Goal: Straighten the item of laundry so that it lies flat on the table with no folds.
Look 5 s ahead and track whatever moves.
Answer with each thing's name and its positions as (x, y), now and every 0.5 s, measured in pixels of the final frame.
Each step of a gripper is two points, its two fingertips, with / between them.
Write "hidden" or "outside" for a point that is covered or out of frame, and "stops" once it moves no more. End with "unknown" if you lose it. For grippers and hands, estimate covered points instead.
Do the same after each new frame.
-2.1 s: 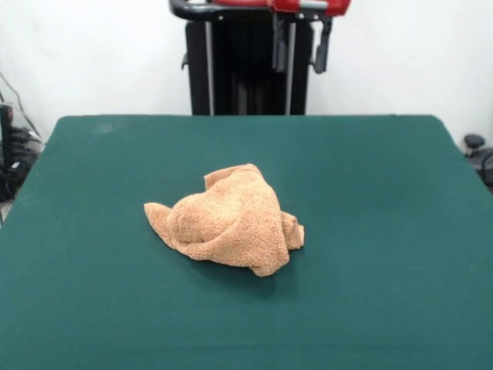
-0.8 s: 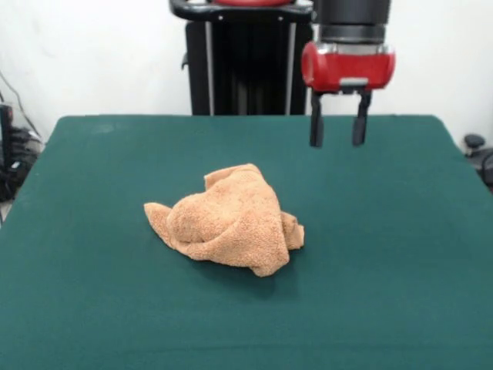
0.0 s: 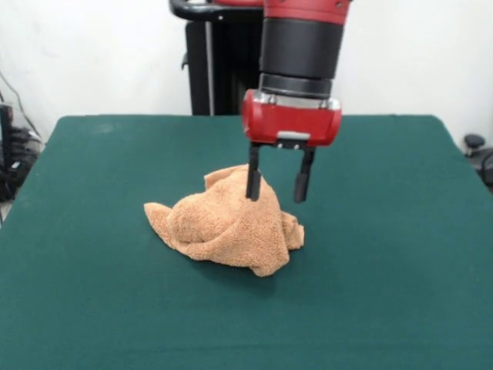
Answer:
orange towel: (231, 220) (231, 220) (231, 220) (230, 219) (231, 219) (231, 219) (232, 216) (235, 216) (239, 216) (258, 189) (250, 167)
gripper: (296, 199)/(262, 197) (263, 209)/(231, 207) (262, 210)/(230, 208) (261, 196)/(230, 194) (248, 187)/(248, 187) (251, 192)/(250, 192) (266, 194)/(236, 193) (271, 210)/(245, 210) (258, 208)/(258, 208) (307, 148)/(307, 148) (280, 116)/(280, 116)

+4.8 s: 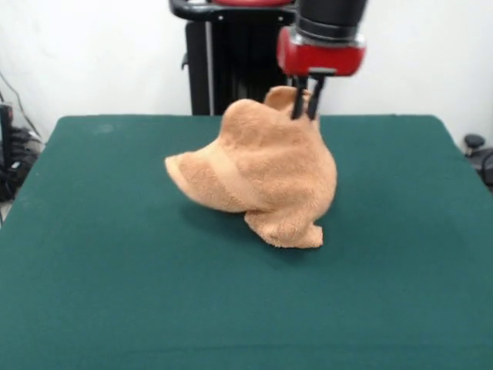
orange towel: (263, 165) (230, 170) (248, 134) (249, 133) (213, 146) (208, 149) (200, 156) (231, 177) (312, 193) (397, 198) (403, 217)
gripper: (307, 120)/(307, 120) (239, 107)/(239, 107) (269, 62)/(269, 62) (240, 58)/(240, 58) (182, 89)/(182, 89) (186, 84)/(186, 84) (203, 71)/(203, 71) (217, 81)/(217, 81) (330, 95)/(330, 95) (417, 108)/(417, 108) (408, 141)/(408, 141)

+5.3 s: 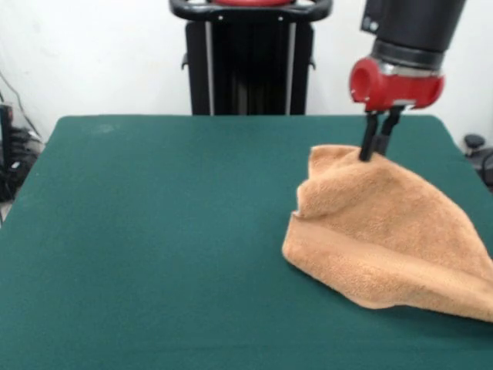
orange towel: (394, 234) (382, 237) (380, 232) (379, 223) (380, 221) (379, 223) (377, 225) (376, 227) stops
gripper: (382, 157)/(382, 157) (335, 172)/(335, 172) (329, 171)/(329, 171) (338, 161)/(338, 161) (341, 176)/(341, 176) (338, 179)/(338, 179) (332, 181)/(332, 181) (330, 189)/(330, 189) (329, 190)/(329, 190) (329, 192)/(310, 190) (329, 190)/(310, 189)

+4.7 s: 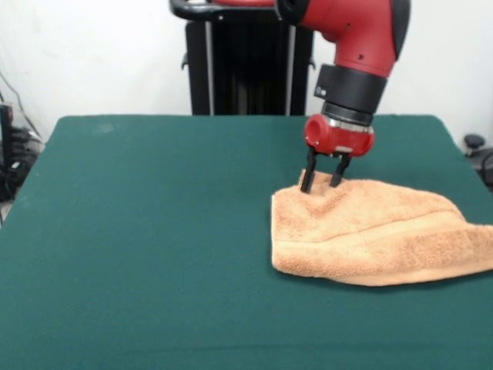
gripper: (329, 192)/(309, 190) (331, 188)/(311, 187) (339, 170)/(318, 169) (342, 165)/(320, 163) (335, 170)/(315, 169) (335, 174)/(315, 174) stops

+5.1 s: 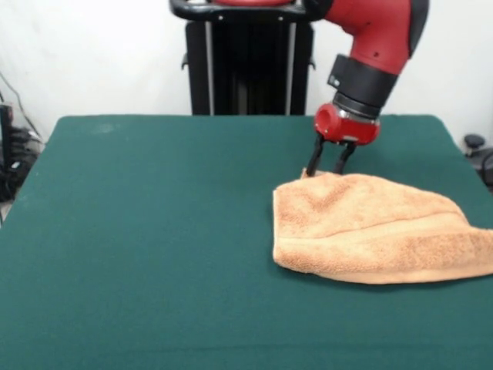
gripper: (330, 176)/(312, 173) (317, 169)/(295, 167) (315, 152)/(293, 150) (336, 148)/(311, 147) (340, 153)/(314, 153) (343, 181)/(316, 180) (344, 205)/(317, 204) (342, 224)/(316, 223) (342, 230)/(317, 229) (342, 229)/(317, 227) (336, 224)/(315, 220)

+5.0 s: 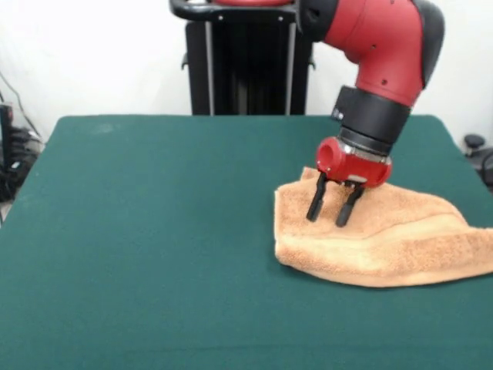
orange towel: (376, 231) (374, 233) (370, 242) (368, 243) (367, 243) (357, 247) (349, 249) (332, 251) stops
gripper: (337, 223)/(316, 219) (325, 238)/(303, 232) (314, 250)/(290, 241) (311, 249)/(286, 239) (293, 245)/(269, 235) (267, 241)/(243, 231) (256, 238)/(232, 227) (237, 232)/(213, 221) (206, 220)/(182, 211) (201, 210)/(176, 202) (205, 196)/(178, 190)

